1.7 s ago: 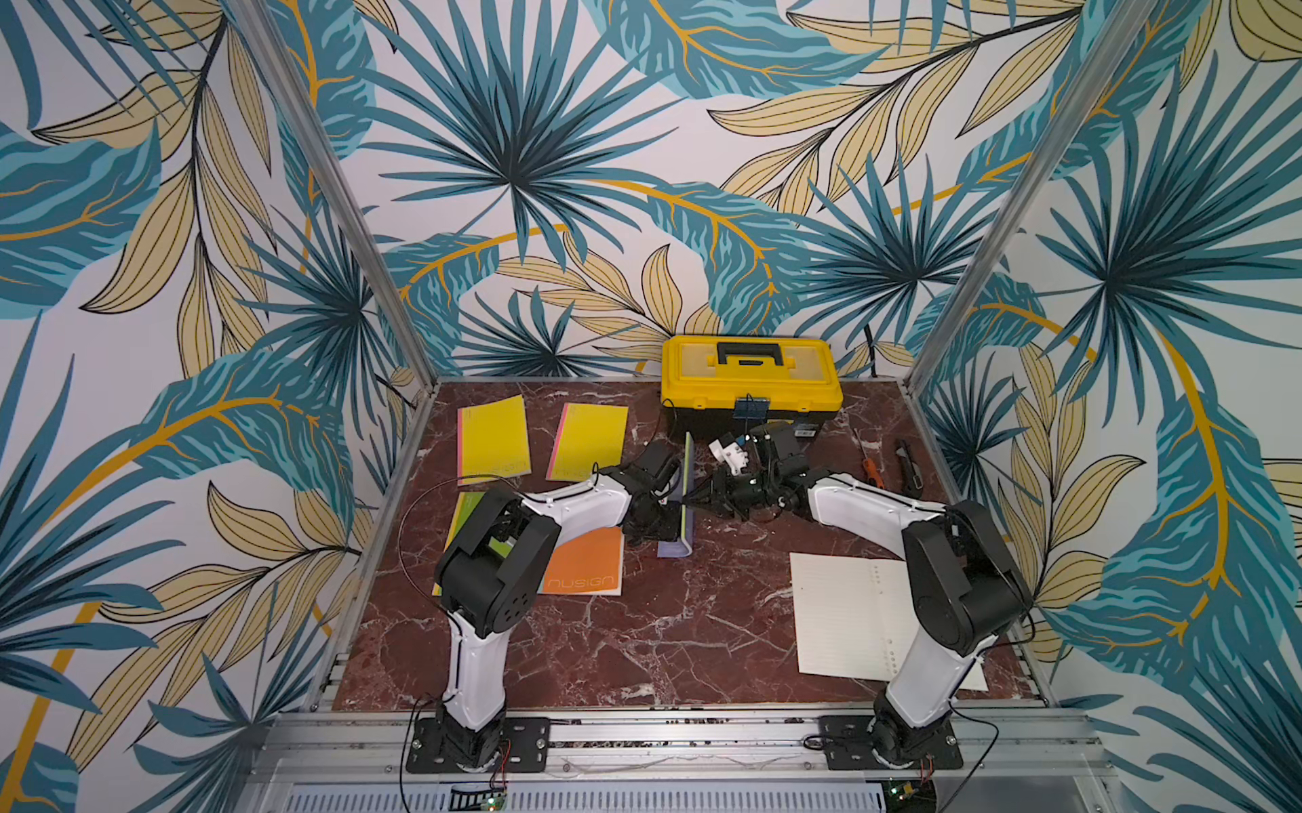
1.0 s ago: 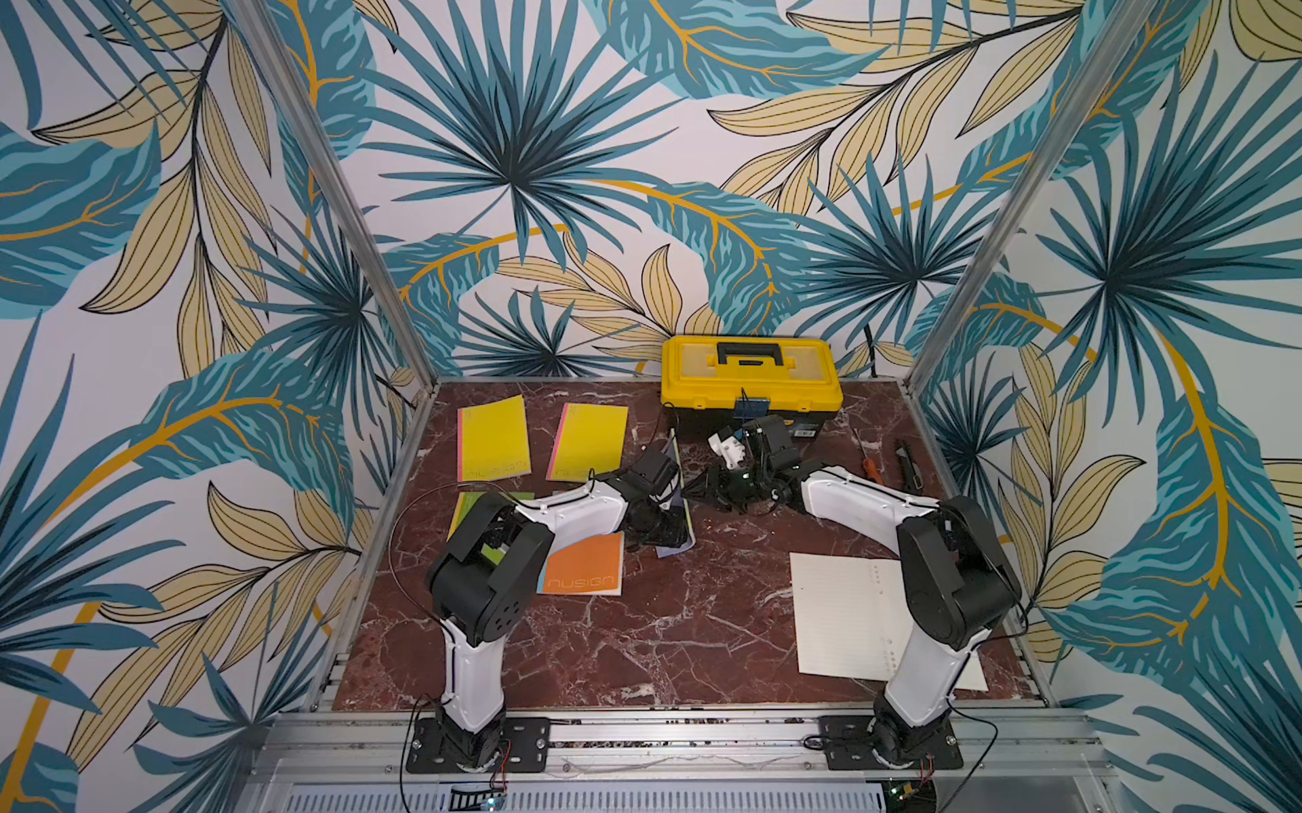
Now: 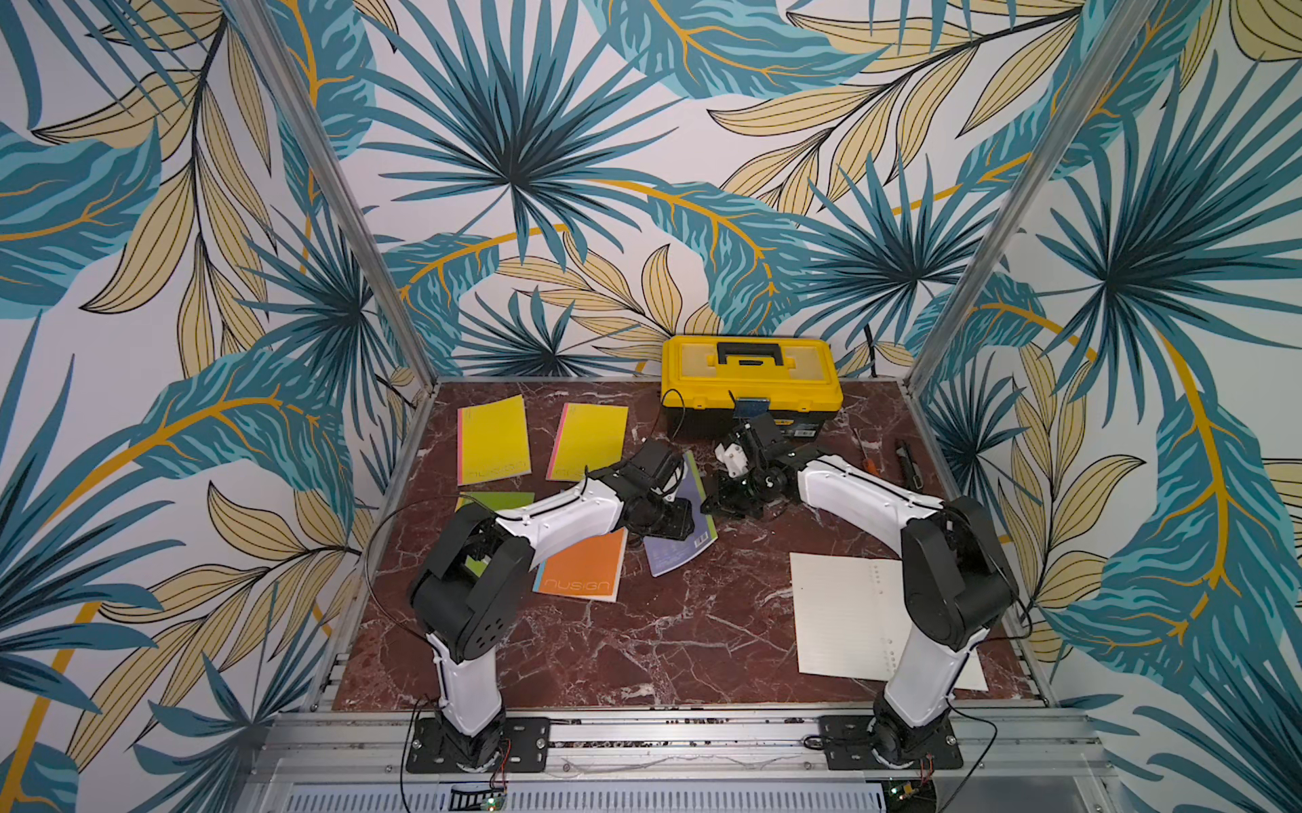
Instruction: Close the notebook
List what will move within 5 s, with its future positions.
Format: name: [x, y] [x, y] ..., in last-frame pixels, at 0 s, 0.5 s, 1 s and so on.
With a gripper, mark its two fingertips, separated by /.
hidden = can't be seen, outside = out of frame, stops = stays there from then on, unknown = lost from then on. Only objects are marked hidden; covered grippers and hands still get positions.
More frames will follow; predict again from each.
purple notebook: [673, 512] [713, 494] [745, 480] [749, 484] [741, 487] [727, 487] [721, 486] stops
robot's left gripper: [675, 527]/[693, 529] [634, 488]/[655, 489] [604, 503]/[626, 503] [595, 502]/[617, 502] [590, 505]/[612, 505] [589, 507]/[611, 507] [589, 508]/[611, 508] [589, 508]/[612, 508] [597, 513]/[620, 513] [641, 525]/[663, 527] [673, 540]/[694, 543]
robot's right gripper: [703, 509]/[704, 509] [744, 485]/[745, 485] [750, 471]/[752, 471] [747, 474]/[749, 473] [722, 490]/[724, 489] [695, 495]/[696, 494] [685, 489]/[688, 487] [667, 494]/[685, 489] [699, 499]/[718, 495] [785, 563]/[799, 562] [817, 596]/[820, 596]

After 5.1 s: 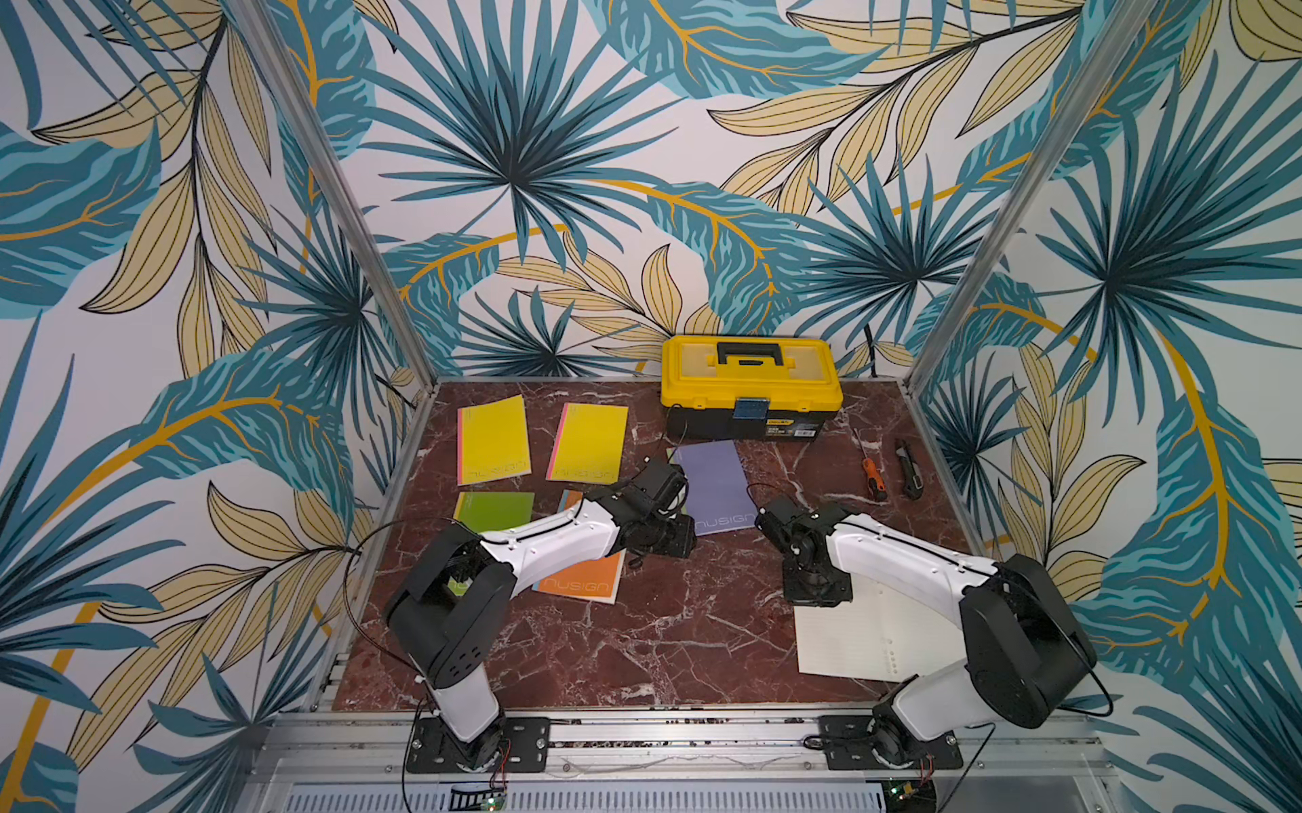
notebook with white pages: [885, 620] [885, 620] [880, 620] [852, 618] [814, 619] [775, 620] stops
robot's left gripper: [674, 540]/[695, 543] [672, 538]/[694, 541] [669, 536]/[690, 539] [662, 537]/[684, 540] [608, 541]/[630, 541] [604, 549]/[628, 548] [660, 578]/[685, 580] [677, 599]/[702, 600] stops
robot's right gripper: [818, 599]/[819, 599] [813, 613]/[814, 613] [801, 617]/[801, 617] [767, 611]/[767, 611] [696, 619]/[696, 619] [678, 619]/[687, 615] [782, 582]/[817, 585] [816, 590]/[851, 602] stops

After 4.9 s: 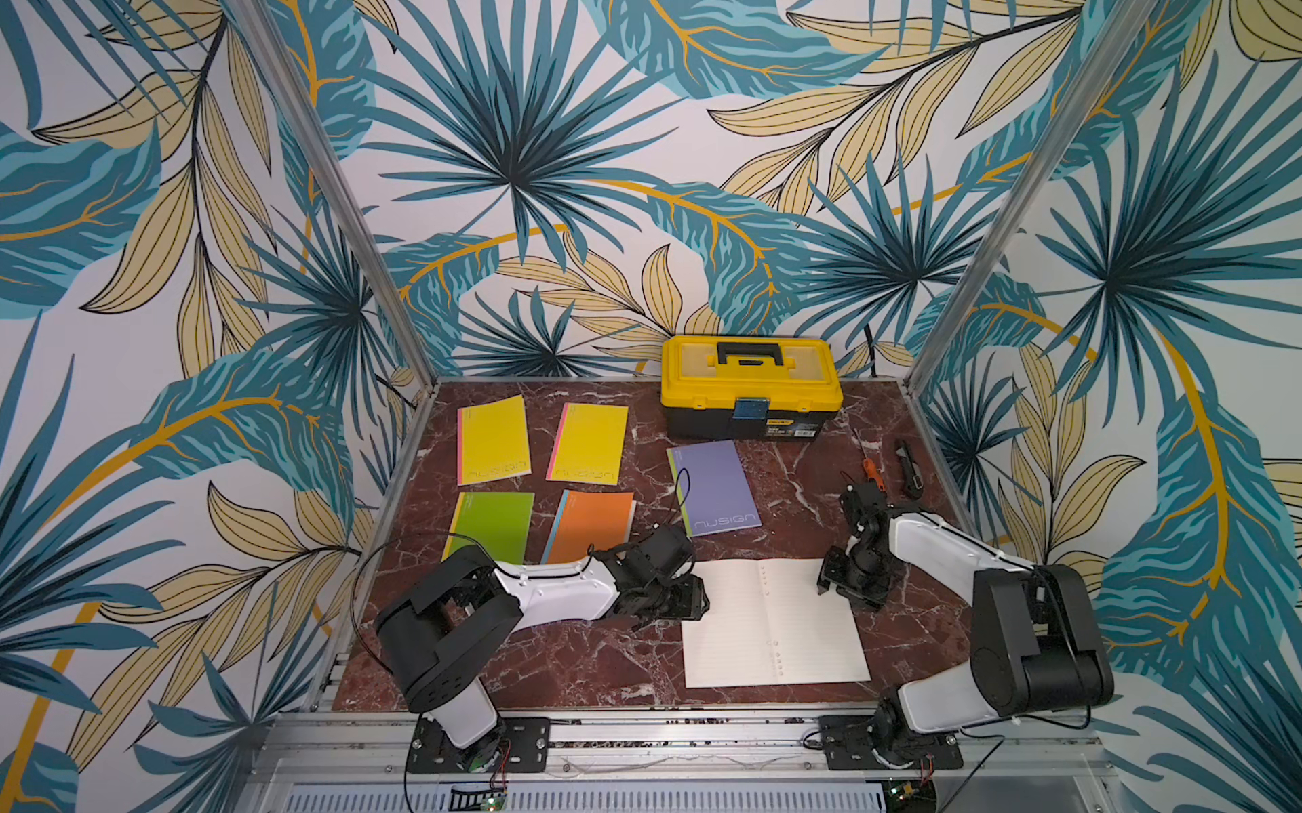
notebook with white pages: [773, 620] [761, 614] [749, 608] [739, 606] [730, 606] [724, 606] [724, 607] [727, 604] [726, 603] [721, 605] [716, 608]
robot's left gripper: [683, 607]/[708, 607] [695, 599]/[719, 599] [686, 592]/[710, 591] [661, 584]/[685, 583] [647, 588]/[673, 587] [634, 596]/[660, 595] [634, 600]/[661, 600] [640, 600]/[666, 600] [651, 599]/[676, 599] [647, 603]/[672, 603] [639, 605]/[665, 604]
robot's right gripper: [820, 593]/[850, 607] [813, 595]/[841, 606] [798, 595]/[826, 605] [782, 585]/[810, 594] [777, 579]/[804, 588] [781, 590]/[808, 599] [783, 608]/[809, 617] stops

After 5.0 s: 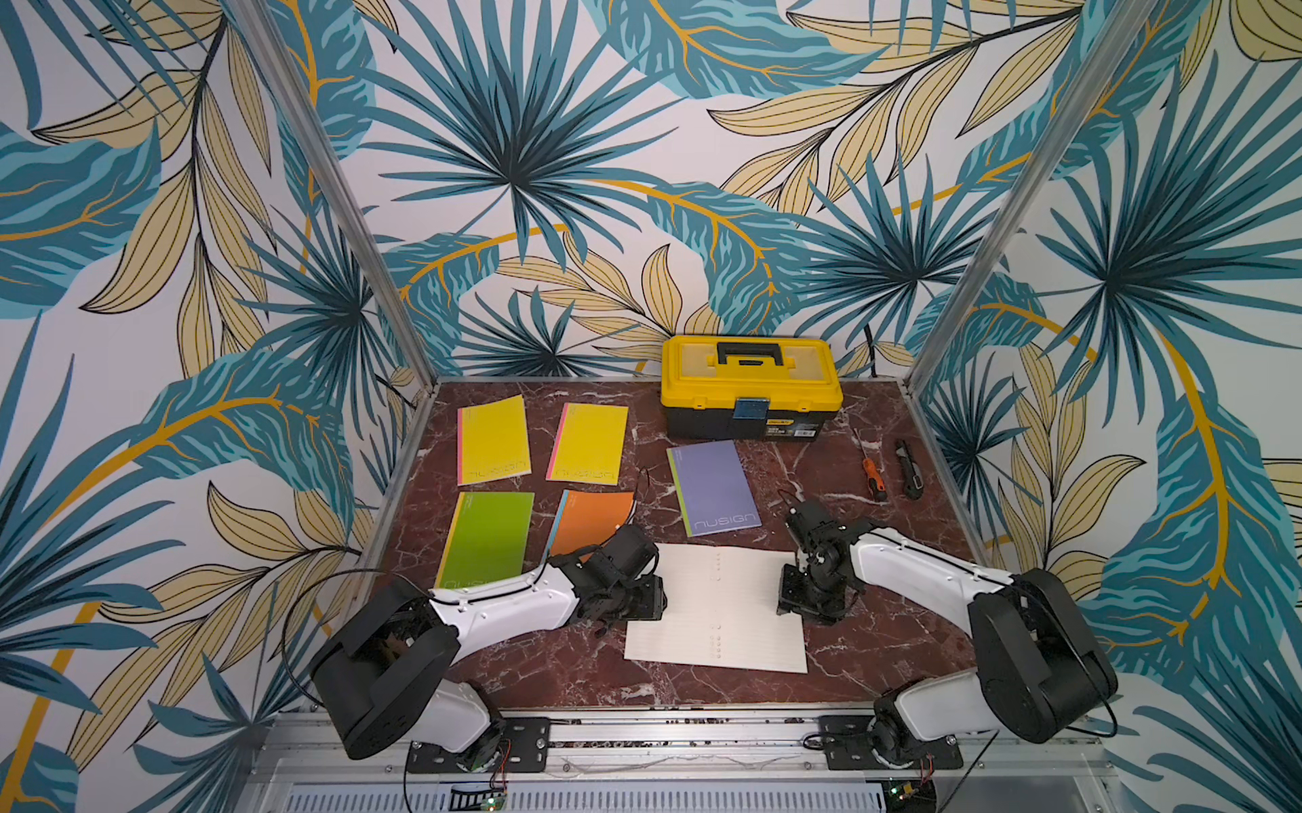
robot's left gripper: [639, 605]/[665, 604] [625, 603]/[652, 603] [616, 603]/[643, 602] [612, 601]/[640, 600] [614, 601]/[642, 600] [618, 602]/[646, 601] [623, 594]/[650, 593] [636, 584]/[661, 583] [652, 597]/[675, 595] [663, 596]/[685, 595] [666, 597]/[688, 595]
robot's right gripper: [779, 612]/[803, 620] [770, 582]/[777, 584] [714, 590]/[714, 590] [709, 592]/[709, 592] [719, 600]/[719, 600] [715, 599]/[715, 599] [713, 599]/[713, 599] [710, 597]/[710, 597] [708, 596]/[708, 596] [717, 597]/[717, 597] [730, 571]/[742, 573]

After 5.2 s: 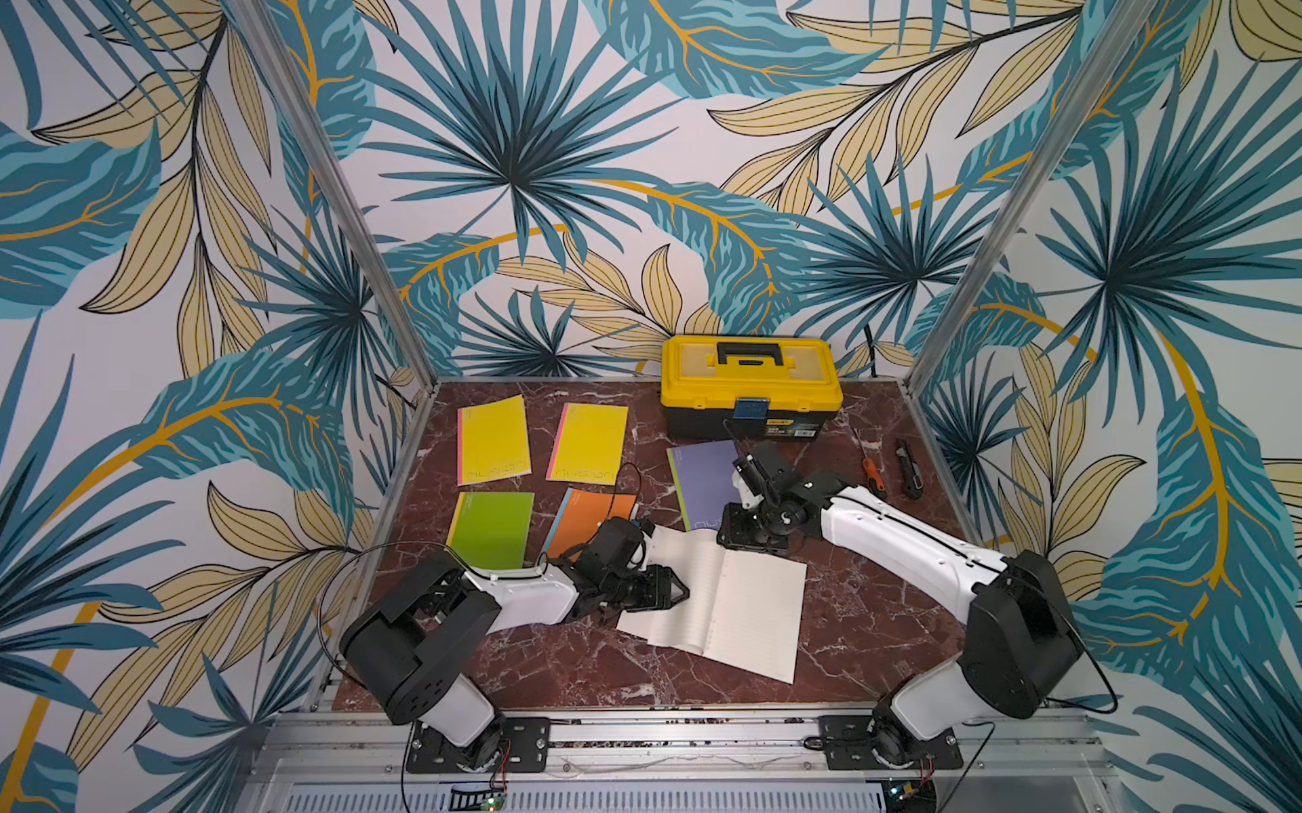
robot's right gripper: [719, 540]/[739, 542] [704, 510]/[724, 512] [703, 523]/[718, 524] [702, 530]/[718, 531] [698, 529]/[713, 530] [696, 527]/[708, 528] [699, 528]/[704, 529] stops

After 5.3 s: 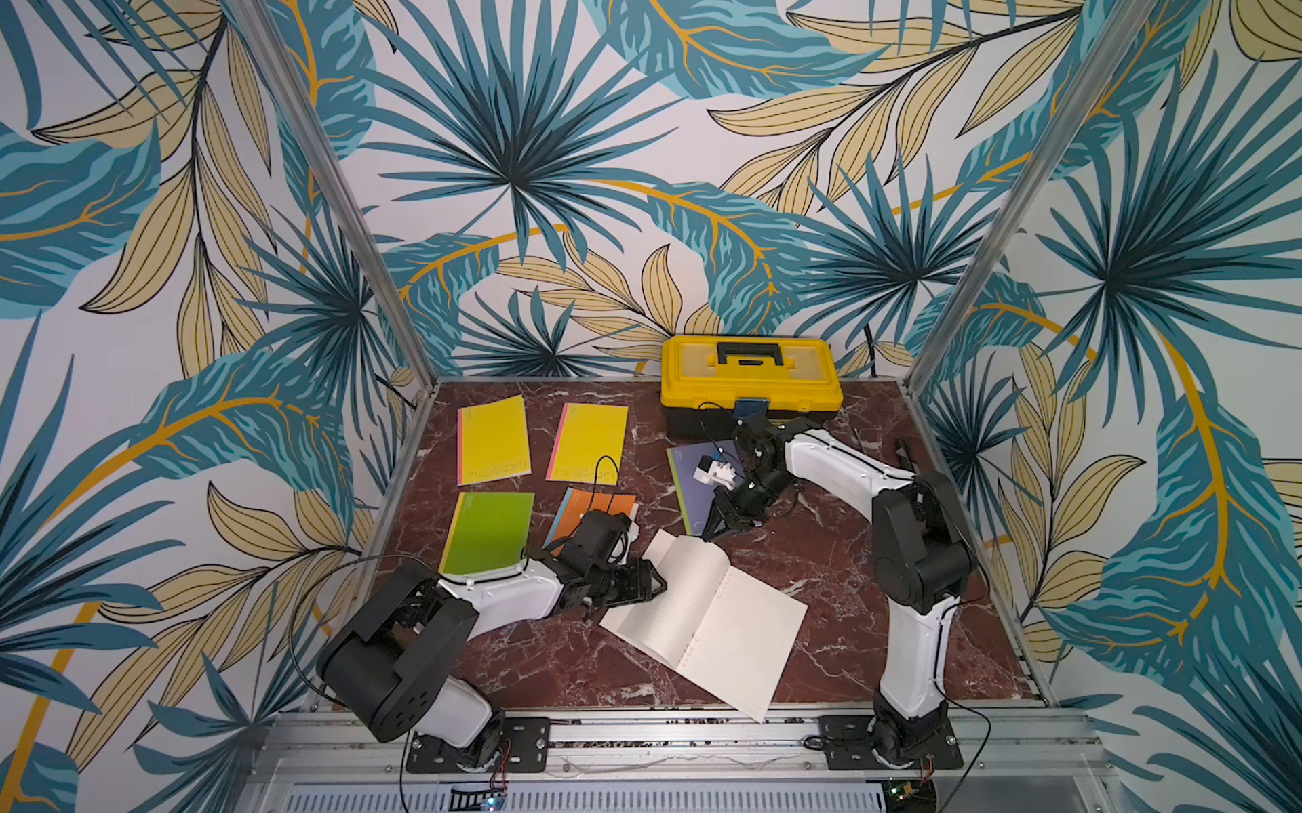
notebook with white pages: [706, 622] [706, 622] [706, 622] [706, 622] [706, 622] [708, 614] [706, 589] stops
robot's right gripper: [704, 539]/[707, 539] [714, 589]/[715, 589] [698, 655]/[699, 655] [689, 679]/[690, 678] [700, 692]/[701, 692] [717, 681]/[717, 681] [735, 649]/[735, 649] [736, 618]/[736, 618] [776, 581]/[791, 584] [784, 599]/[794, 602] [786, 600]/[791, 601]

